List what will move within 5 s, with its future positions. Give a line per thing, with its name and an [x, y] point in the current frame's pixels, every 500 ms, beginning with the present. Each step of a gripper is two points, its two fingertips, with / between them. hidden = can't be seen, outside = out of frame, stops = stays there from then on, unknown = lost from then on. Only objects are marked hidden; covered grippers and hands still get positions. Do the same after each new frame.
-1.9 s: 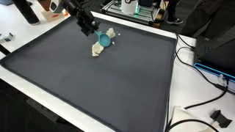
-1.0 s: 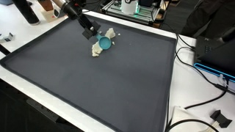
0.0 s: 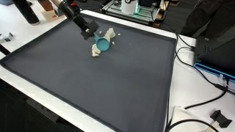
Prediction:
teal measuring scoop: [101, 43] [99, 42] [97, 41] [95, 36] [92, 28] [89, 19] [88, 9] [89, 3] [91, 1] [92, 1] [93, 2]
gripper: [95, 36]/[94, 36] [93, 35]/[92, 36] [92, 33]/[89, 34] [90, 27]/[87, 29] [87, 17]/[86, 20] [84, 5]/[83, 8] outside outside outside outside outside

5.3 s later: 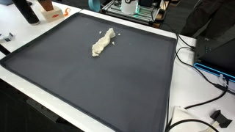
teal measuring scoop: [94, 3] [105, 12] [109, 16] [109, 20] [108, 25] [106, 30] stops
gripper: outside [95, 5]/outside [100, 12]/[105, 6] [99, 17]/[103, 11] [99, 22]/[103, 16] [98, 27]/[102, 22] [98, 28]/[101, 24] stops

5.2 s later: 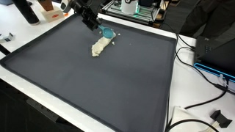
teal measuring scoop: [106, 32] [107, 32] [107, 31] [106, 30] [105, 28] [103, 25] [102, 20] [100, 16] [99, 12] [99, 9] [97, 7]
gripper: [98, 29]/[101, 25] [99, 28]/[102, 24] [99, 28]/[103, 23] [99, 27]/[103, 22] [99, 23]/[103, 18] [95, 19]/[100, 16] [95, 12]/[101, 11] [93, 6]/[100, 6] [91, 1]/[98, 3] outside outside

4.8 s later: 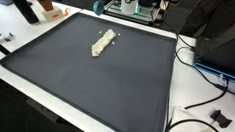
teal measuring scoop: [98, 7] [95, 7] [92, 8] [90, 9] [88, 10] [88, 13] [87, 17] [86, 20] [82, 23] [78, 26] [77, 32]
gripper: outside outside/[98, 2] outside/[92, 6] outside/[91, 7] [86, 3]/[90, 12] [84, 7]/[88, 15] [86, 12]/[91, 20] [88, 15]/[93, 23] [83, 17]/[89, 25] [79, 20]/[86, 28] [77, 26]/[85, 34]

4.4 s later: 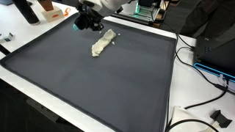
teal measuring scoop: [79, 25] [78, 31] [76, 36] [77, 41] [84, 42] [90, 42] [97, 39] [104, 35] [108, 31] [110, 28] [112, 28]
gripper: [79, 19]/[86, 27] [78, 25]/[85, 33] [75, 29]/[83, 37] [75, 30]/[84, 37] [78, 32]/[88, 36] [85, 31]/[95, 34] [90, 29]/[99, 30] [97, 26]/[105, 25] [99, 23]/[107, 21] [102, 22]/[109, 20] [103, 22]/[110, 20]

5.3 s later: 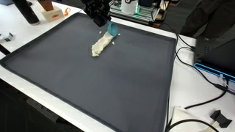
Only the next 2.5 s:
teal measuring scoop: [112, 28] [112, 28] [111, 25] [109, 21] [105, 14] [102, 8]
gripper: [103, 23]/[110, 20] [104, 22]/[110, 21] [105, 19]/[112, 19] [101, 12]/[109, 13] [99, 4]/[108, 6] outside

